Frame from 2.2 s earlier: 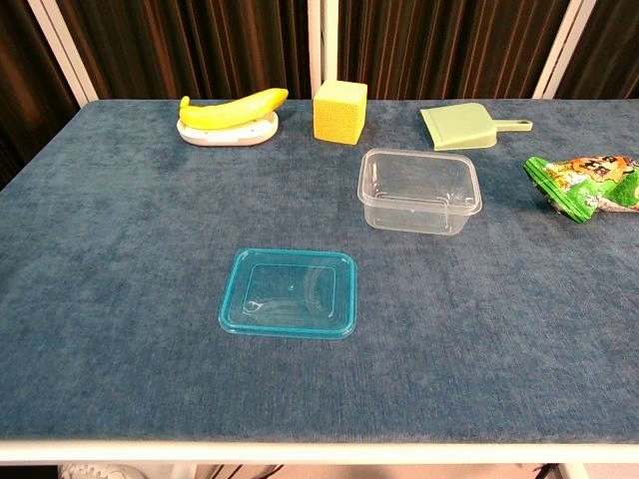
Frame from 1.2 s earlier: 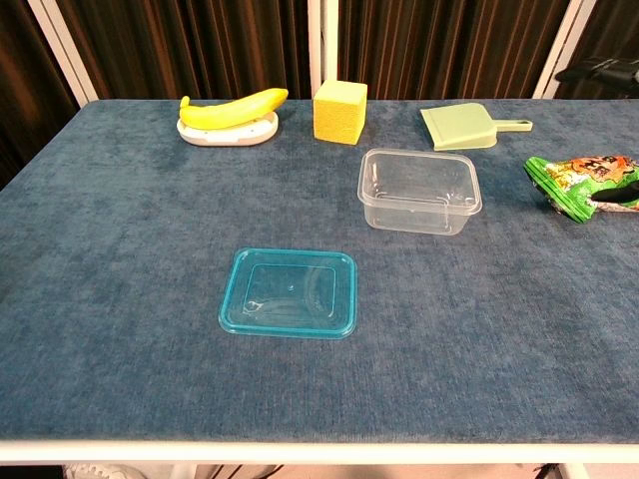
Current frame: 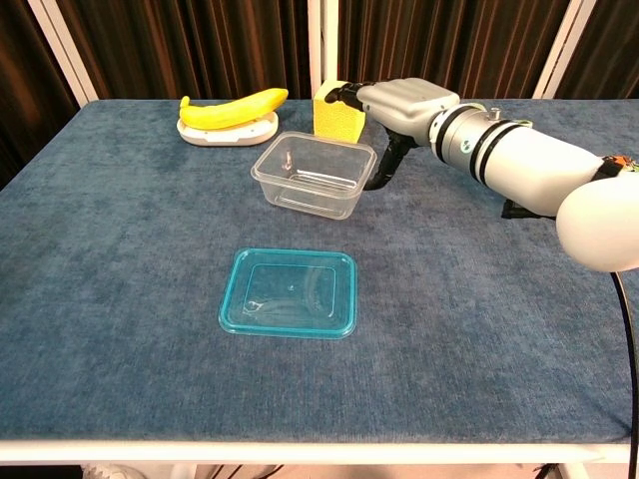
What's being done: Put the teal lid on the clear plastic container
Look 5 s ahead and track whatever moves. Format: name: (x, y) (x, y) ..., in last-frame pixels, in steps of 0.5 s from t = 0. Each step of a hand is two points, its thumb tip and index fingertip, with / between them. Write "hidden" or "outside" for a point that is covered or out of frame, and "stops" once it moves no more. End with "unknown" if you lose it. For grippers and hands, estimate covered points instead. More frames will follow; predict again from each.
teal lid: (290, 292) (290, 292) (290, 292) (290, 292) (289, 290) (295, 292) (301, 284) (293, 242) (290, 168) (314, 145) (317, 154)
left robot hand: outside outside (182, 288)/(260, 200) (224, 330)/(294, 243) (234, 337)/(298, 246) (239, 340)/(305, 249) (241, 331)/(314, 238) (228, 288)/(310, 192) (224, 207)/(310, 124) (253, 171)/(333, 113) (257, 176)/(336, 128)

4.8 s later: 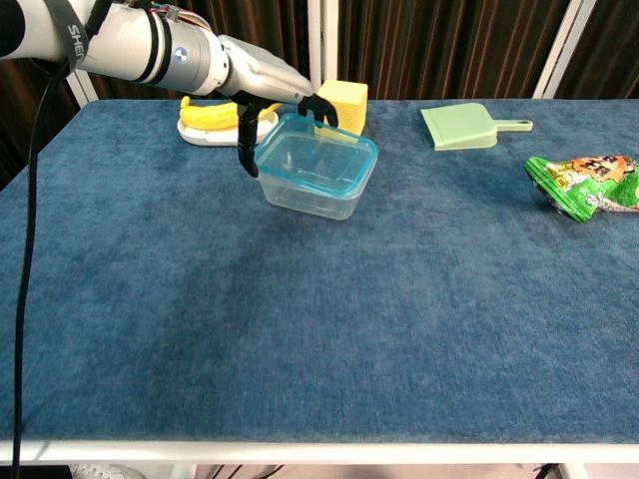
teal lid: (316, 154) (318, 156) (326, 160) (327, 158) (324, 161) stops
left robot hand: (256, 176)/(335, 126) (260, 178)/(336, 131) (268, 180)/(342, 134) (271, 180)/(341, 133) (269, 183)/(337, 136) (272, 179)/(340, 126) (276, 181)/(334, 125) (273, 193)/(319, 141) (266, 199)/(314, 144) (249, 222)/(303, 165) (246, 233)/(300, 174)

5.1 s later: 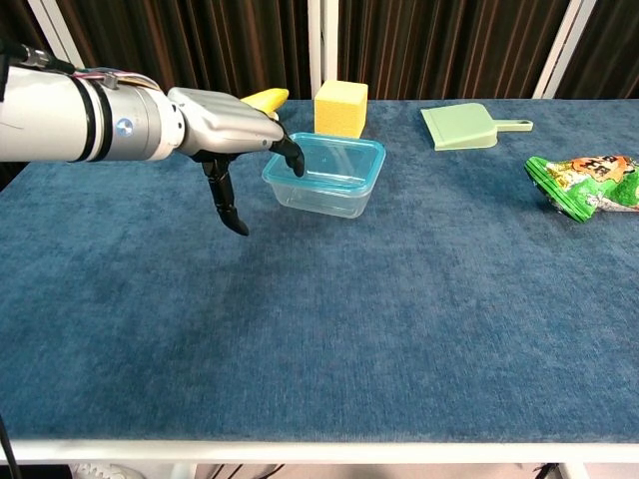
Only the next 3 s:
left robot hand: (247, 235)/(300, 176) (288, 235)/(345, 172) (292, 249)/(349, 187) (292, 230)/(344, 167) (277, 222)/(324, 159) (252, 232)/(296, 170) (237, 200)/(283, 134)

